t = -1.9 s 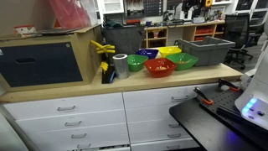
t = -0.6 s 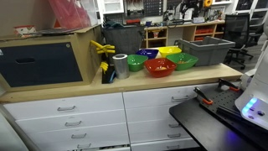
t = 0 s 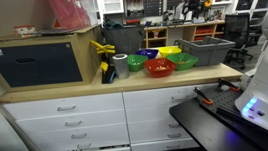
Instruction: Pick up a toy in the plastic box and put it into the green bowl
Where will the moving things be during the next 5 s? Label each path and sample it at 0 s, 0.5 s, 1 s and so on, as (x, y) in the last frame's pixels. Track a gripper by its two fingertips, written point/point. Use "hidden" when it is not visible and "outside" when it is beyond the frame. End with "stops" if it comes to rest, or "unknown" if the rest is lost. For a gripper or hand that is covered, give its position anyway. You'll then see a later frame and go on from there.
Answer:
gripper: (197, 19)/(185, 20) (202, 21)/(191, 22) (203, 31)/(192, 32) (202, 35)/(191, 36) (202, 37)/(191, 39) (200, 42)/(189, 43) (197, 46)/(187, 46) (193, 47)/(183, 47) (193, 50)/(183, 49) (190, 52)/(185, 51) (188, 49)/(187, 49)

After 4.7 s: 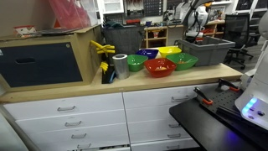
small brown toy: hidden hidden hidden hidden hidden hidden hidden hidden (187, 37) (181, 39) (174, 41)
gripper: (189, 51)/(186, 50) (187, 46)/(187, 46) (189, 45)/(186, 45) (193, 51)/(185, 50) (191, 52)/(182, 51) (187, 52)/(184, 52) (187, 49)/(186, 49) (190, 43)/(189, 43) (189, 37)/(188, 37) (181, 36)/(180, 36) (175, 40)/(174, 40)

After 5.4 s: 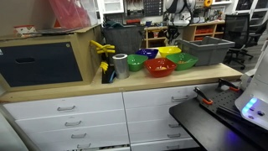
small brown toy: (170, 43) (172, 47) (175, 49) (180, 54) (181, 62) stops
gripper: (170, 44)/(169, 44) (173, 47)/(172, 47) (177, 50)/(176, 50) (181, 54)/(177, 54) (181, 48)/(171, 48) (181, 37)/(170, 36) (188, 27)/(177, 26) (197, 22)/(185, 22) (205, 15)/(192, 16) (201, 13)/(188, 15) (200, 1)/(187, 3)

